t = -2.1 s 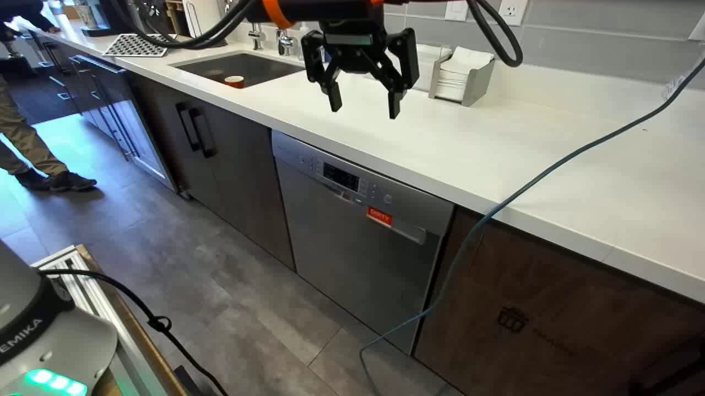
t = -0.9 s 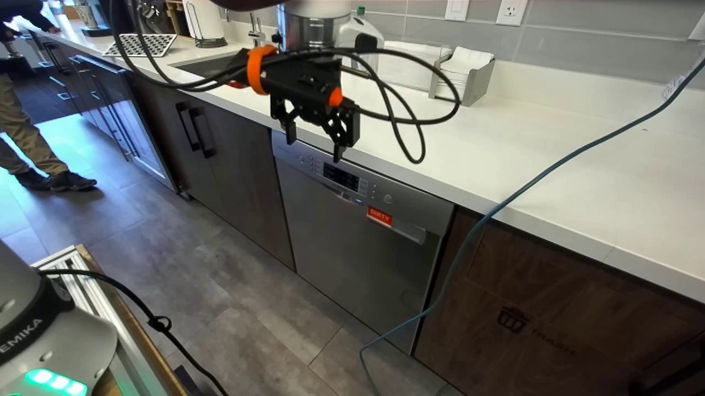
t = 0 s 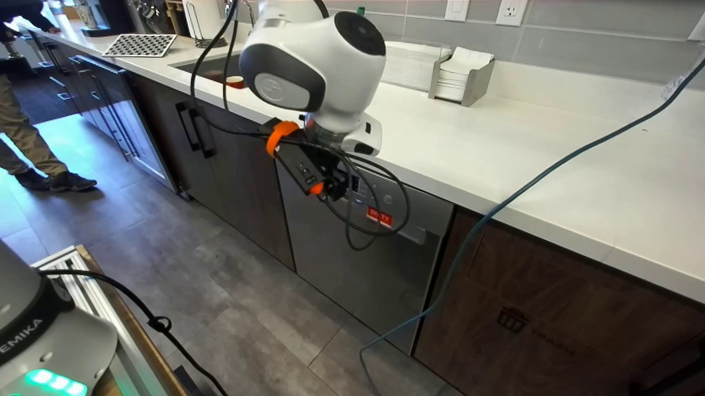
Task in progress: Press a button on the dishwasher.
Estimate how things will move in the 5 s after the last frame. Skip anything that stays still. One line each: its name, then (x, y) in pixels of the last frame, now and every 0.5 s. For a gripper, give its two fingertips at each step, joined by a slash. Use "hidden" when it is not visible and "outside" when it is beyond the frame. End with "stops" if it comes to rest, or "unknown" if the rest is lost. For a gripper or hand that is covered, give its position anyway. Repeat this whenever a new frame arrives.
gripper: (326, 199)/(303, 170) (345, 210)/(328, 180) (345, 210)/(329, 180) (341, 212)/(331, 179) (337, 212)/(335, 178) (337, 204)/(340, 183) (341, 196)/(341, 195) (347, 193)/(347, 193) (351, 195)/(351, 194) (355, 194)/(355, 194) (359, 193)/(359, 192)

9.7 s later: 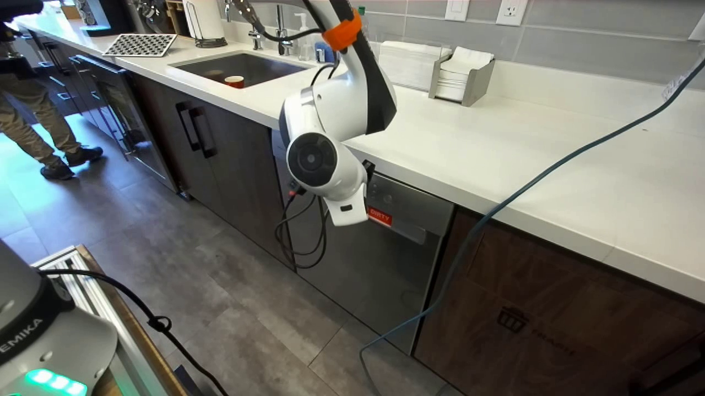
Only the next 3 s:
gripper: (362, 192)/(363, 191) (366, 199)/(366, 199) (358, 214)/(358, 202) (352, 216)/(339, 191) (345, 204)/(317, 185) (340, 178)/(306, 166) (340, 174)/(306, 162)

